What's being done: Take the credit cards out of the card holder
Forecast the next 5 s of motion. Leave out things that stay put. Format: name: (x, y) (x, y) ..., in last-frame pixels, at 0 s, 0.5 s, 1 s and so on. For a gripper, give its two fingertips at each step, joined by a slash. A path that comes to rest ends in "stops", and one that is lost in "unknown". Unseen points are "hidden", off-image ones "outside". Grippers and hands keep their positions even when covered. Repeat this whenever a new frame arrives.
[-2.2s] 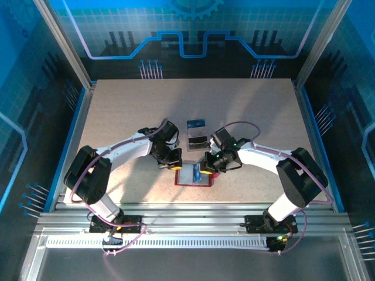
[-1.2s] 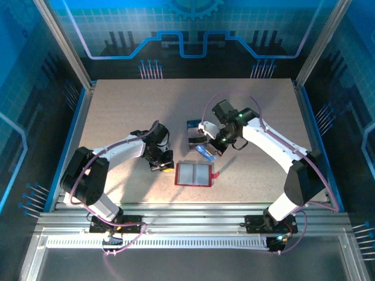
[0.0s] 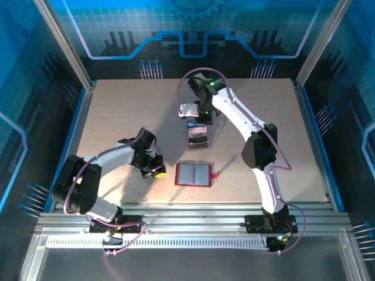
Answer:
robot's left gripper: (164, 175)/(164, 175) (163, 176)/(163, 176) (163, 176)/(163, 176) (162, 177)/(162, 177) (162, 176)/(162, 176) (162, 176)/(162, 176) (162, 176)/(162, 176) (162, 176)/(162, 176) (162, 176)/(162, 176) (167, 174)/(167, 174) (176, 182)/(176, 182)
robot's right gripper: (199, 123)/(199, 123) (199, 122)/(199, 122) (199, 123)/(199, 123) (198, 121)/(198, 117) (201, 128)/(199, 115) (199, 130)/(198, 116) (198, 130)/(197, 117) (196, 124)/(196, 110) (196, 122)/(197, 108) (193, 122)/(199, 110) (190, 146)/(199, 144)

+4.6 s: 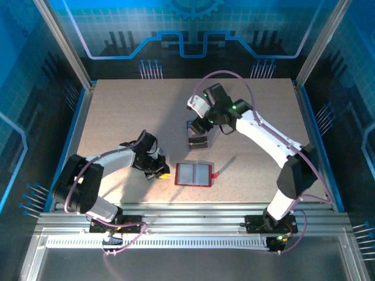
robot's left gripper: (169, 176)/(169, 176) (177, 182)/(177, 182) (177, 177)/(177, 177) (179, 178)/(179, 178) (179, 178)/(179, 178) (179, 178)/(179, 178) (178, 178)/(178, 178) (178, 178)/(178, 178) (179, 175)/(179, 175) (182, 177)/(182, 177) (183, 178)/(183, 178)
robot's right gripper: (193, 127)/(201, 116) (188, 151)/(197, 151) (180, 172)/(183, 173) (182, 176)/(184, 176) (183, 178)/(185, 178) (186, 177)/(192, 177) (189, 177)/(200, 175) (196, 177)/(209, 173) (206, 174)/(217, 172) (195, 172)/(203, 172) (190, 173)/(193, 173)

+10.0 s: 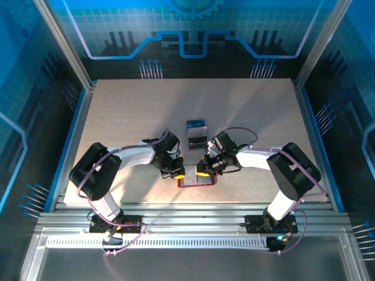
pale pink credit card: (190, 175) (190, 175) (190, 175) (190, 175) (192, 174) (195, 173) (202, 167) (207, 155) (203, 144) (198, 131) (197, 130)
robot's left gripper: (183, 177)/(183, 177) (183, 177)/(183, 177) (183, 177)/(183, 177) (183, 177)/(183, 177) (183, 177)/(183, 177) (183, 177)/(183, 177) (182, 177)/(182, 177) (185, 165)/(185, 165) (169, 170)/(170, 169) (159, 172)/(160, 172) (158, 172)/(159, 172)
robot's right gripper: (196, 173)/(198, 174) (195, 174)/(198, 176) (194, 175)/(196, 176) (194, 173)/(195, 174) (194, 174)/(195, 174) (199, 172)/(199, 172) (206, 166)/(206, 166) (212, 153)/(212, 153) (206, 141)/(206, 141) (200, 128)/(200, 128) (199, 130)/(199, 130)

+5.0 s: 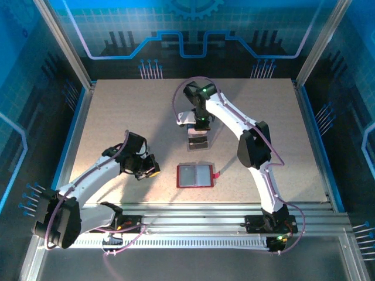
robot's left gripper: (158, 172)/(159, 172) (158, 172)/(158, 172) (159, 171)/(160, 171) (167, 169)/(167, 169) (177, 176)/(177, 176) (177, 180)/(177, 180) stops
robot's right gripper: (199, 130)/(199, 130) (199, 131)/(199, 129) (199, 126)/(199, 121) (201, 142)/(204, 139) (194, 159)/(196, 159) (185, 174)/(186, 174) (181, 178)/(182, 178) (184, 180)/(187, 180) (185, 180)/(193, 179) (190, 179)/(201, 175) (197, 178)/(208, 174)

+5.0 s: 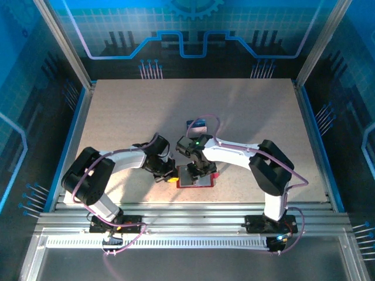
robot's left gripper: (177, 180)/(177, 180) (180, 175)/(180, 175) (183, 175)/(183, 175) (183, 176)/(183, 176) (183, 177)/(183, 177) (183, 177)/(183, 177) (183, 177)/(183, 177) (182, 178)/(182, 178) (182, 178)/(182, 178) (186, 173)/(186, 173) (188, 177)/(188, 177)
robot's right gripper: (197, 178)/(208, 174) (207, 175)/(218, 171) (196, 176)/(200, 176) (189, 175)/(192, 175) (189, 177)/(192, 178) (189, 179)/(193, 179) (191, 178)/(196, 179) (193, 179)/(198, 179) (196, 178)/(201, 178) (196, 173)/(201, 174) (195, 176)/(200, 177)

